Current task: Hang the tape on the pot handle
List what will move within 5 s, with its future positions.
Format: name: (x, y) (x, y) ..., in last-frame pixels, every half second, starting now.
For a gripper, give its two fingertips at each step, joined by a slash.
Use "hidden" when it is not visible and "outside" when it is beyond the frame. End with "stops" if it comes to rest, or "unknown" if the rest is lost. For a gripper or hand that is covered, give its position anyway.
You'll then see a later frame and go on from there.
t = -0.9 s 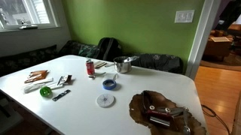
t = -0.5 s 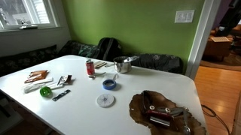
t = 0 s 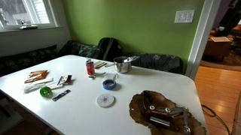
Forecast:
gripper: (223, 37)/(218, 37) (223, 36)/(217, 36) (197, 39)/(193, 39) (165, 54)/(164, 56) (150, 60)/(147, 63) (139, 59)/(134, 62) (121, 68)/(114, 73) (113, 72)/(104, 78) (118, 75)/(110, 81) (117, 81)/(112, 84) (110, 81)/(109, 81)

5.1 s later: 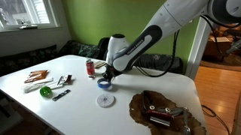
blue tape roll: (104, 83) (95, 81) (94, 75) (101, 66) hidden hidden hidden hidden hidden hidden hidden
gripper: (110, 81)/(108, 81) (99, 77)/(98, 78) (97, 68)/(97, 69) (105, 58)/(105, 59) (107, 60)/(106, 62) (109, 57)/(109, 58) (116, 57)/(116, 58) (119, 55)/(119, 60) (112, 52)/(111, 63) (120, 46)/(118, 57) (126, 51)/(123, 61)

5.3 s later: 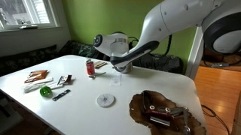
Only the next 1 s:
gripper: (126, 53)/(121, 62) (120, 51)/(113, 58) (107, 47)/(99, 53)

